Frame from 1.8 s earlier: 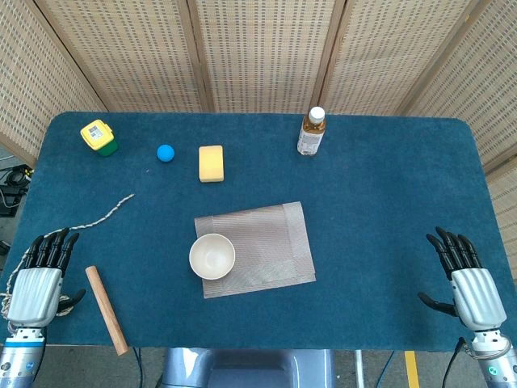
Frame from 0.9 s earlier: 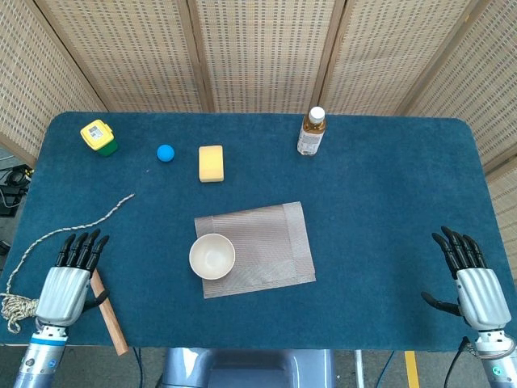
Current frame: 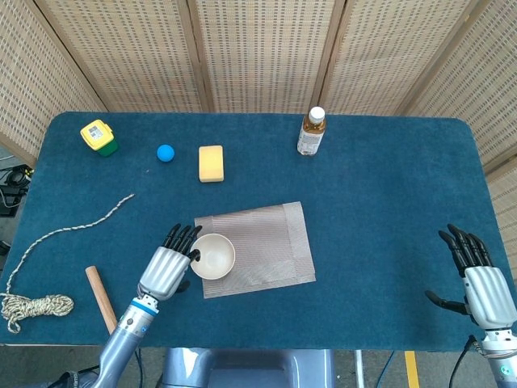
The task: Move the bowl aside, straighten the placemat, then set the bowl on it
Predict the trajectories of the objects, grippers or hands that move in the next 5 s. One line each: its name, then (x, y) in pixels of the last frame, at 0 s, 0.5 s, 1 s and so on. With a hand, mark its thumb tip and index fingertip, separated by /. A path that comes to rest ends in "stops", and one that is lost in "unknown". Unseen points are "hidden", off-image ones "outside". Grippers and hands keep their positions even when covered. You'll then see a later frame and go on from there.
cream bowl: (212, 256) (212, 256) (205, 251) (158, 242) (115, 234) (102, 236) stops
left robot hand: (189, 282)/(198, 259) (204, 276)/(211, 263) (198, 273)/(198, 268) (150, 265)/(150, 259) (112, 260)/(110, 249) (113, 263)/(112, 232) (136, 264)/(139, 234) (180, 280)/(183, 266) (201, 293)/(203, 286) stops

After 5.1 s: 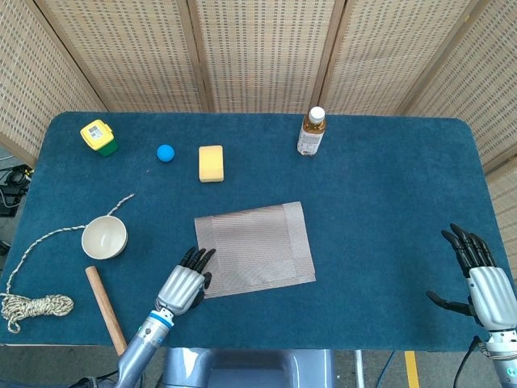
grey-brown woven placemat: (254, 250) (254, 250) (255, 249) (255, 249) (255, 249) (253, 248) (250, 243) (246, 213) stops
left robot hand: (204, 293)/(206, 288) (206, 294)/(207, 289) (208, 293)/(210, 289) (208, 291)/(209, 287) (205, 284)/(206, 280) (198, 250)/(200, 246) (185, 202)/(186, 197) (169, 171)/(169, 156) (161, 182)/(158, 128) (141, 205)/(138, 148) (96, 259)/(86, 202)
right robot hand: (427, 293)/(442, 231) (427, 293)/(442, 231) (427, 293)/(441, 232) (427, 293)/(441, 232) (428, 293)/(443, 232) (427, 292)/(442, 231) (425, 291)/(438, 231) (421, 293)/(430, 233) (419, 294)/(427, 234) (414, 299)/(420, 239) (405, 300)/(408, 242)

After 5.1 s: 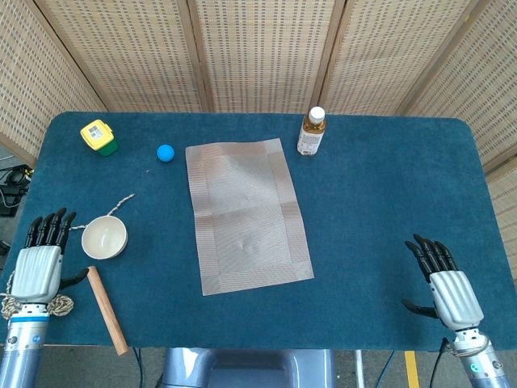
left robot hand: (87, 270)/(75, 213) (81, 273)/(65, 215) stops
right robot hand: (403, 301)/(406, 242) (345, 301)/(339, 245) (305, 297)/(296, 242) (296, 289)/(286, 235) (295, 286)/(286, 236) (294, 281)/(287, 234) (291, 274)/(283, 230) (290, 267)/(286, 239) (293, 264)/(291, 246) (295, 264)/(295, 252) (296, 264)/(298, 256)

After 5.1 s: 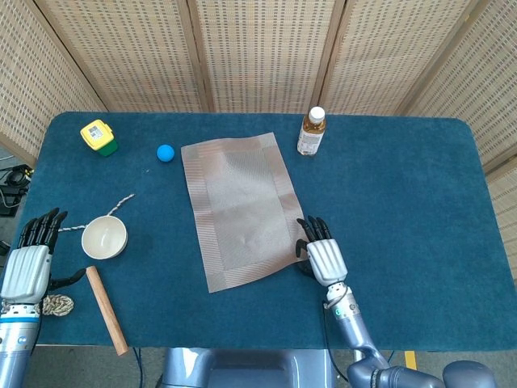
grey-brown woven placemat: (244, 210) (245, 210) (263, 226) (284, 247) (304, 245) (310, 238) stops
left robot hand: (85, 270)/(67, 212) (86, 271)/(68, 213) (87, 272)/(70, 213) (89, 273)/(73, 216) (89, 273)/(74, 215) (90, 272)/(74, 215) (96, 273)/(82, 215) (126, 265)/(123, 209) (170, 253)/(181, 200) (200, 247)/(219, 203) (212, 235)/(229, 200)
right robot hand: (296, 264)/(298, 256) (300, 264)/(301, 256) (326, 276)/(325, 268) (356, 291)/(357, 285) (392, 268)/(393, 261) (406, 234)/(406, 229) (414, 257)/(422, 207) (418, 278)/(432, 223) (419, 282)/(437, 227) (426, 279)/(448, 222) (430, 276)/(453, 218)

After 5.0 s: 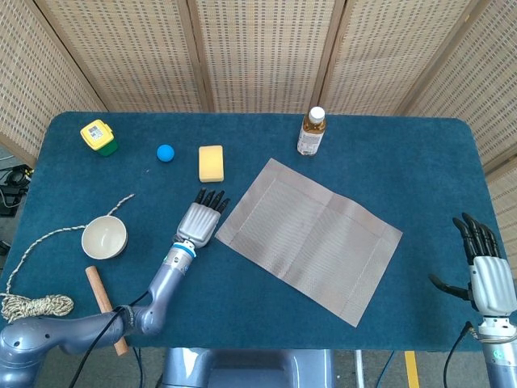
grey-brown woven placemat: (309, 240) (309, 240) (311, 240) (312, 240) (308, 240) (292, 240) (270, 250) (257, 263) (256, 271) (256, 274) (254, 275)
yellow sponge: (211, 163) (211, 163) (211, 163) (211, 163) (211, 163) (211, 163) (202, 171) (191, 181) stops
left robot hand: (212, 235)/(229, 200) (222, 233)/(240, 200) (233, 229)/(252, 204) (239, 225)/(250, 210) (237, 224)/(240, 218) (218, 231)/(221, 227) (194, 255)/(197, 251) (183, 283)/(186, 280) (184, 300)/(187, 297) (179, 309)/(189, 295) (161, 310)/(182, 276)
right robot hand: (430, 276)/(453, 218) (431, 274)/(456, 217) (431, 274)/(456, 217) (431, 274)/(455, 218) (429, 276)/(453, 219) (425, 279)/(446, 222) (418, 286)/(437, 228) (415, 291)/(431, 232) (415, 292)/(431, 233) (413, 293)/(429, 235) (412, 294)/(427, 236)

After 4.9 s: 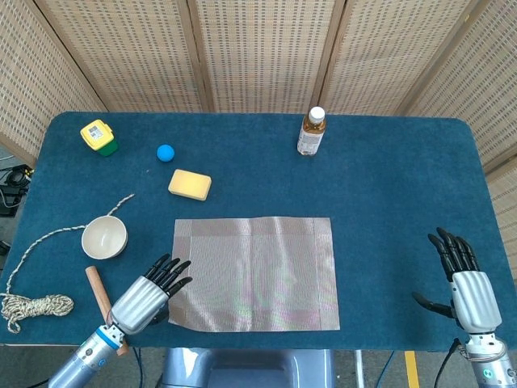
cream bowl: (104, 238) (104, 238) (104, 238) (104, 238) (105, 236) (107, 232) (111, 229) (139, 228) (200, 244) (254, 265) (258, 264)
left robot hand: (167, 312)/(191, 279) (134, 300)/(148, 266) (95, 278)/(100, 254) (83, 262)/(84, 248) (89, 257)/(90, 248) (97, 256)/(97, 249) (102, 253)/(102, 247) (127, 251)/(128, 247) (185, 264)/(187, 260) (235, 282)/(238, 277) (242, 285)/(245, 279)
right robot hand: (413, 293)/(429, 235) (409, 297)/(423, 238) (407, 299)/(418, 240) (405, 300)/(416, 241) (405, 300)/(416, 241) (405, 299)/(417, 241) (406, 299)/(417, 241) (408, 298)/(420, 240) (412, 296)/(428, 237) (417, 294)/(434, 235) (416, 294)/(434, 235)

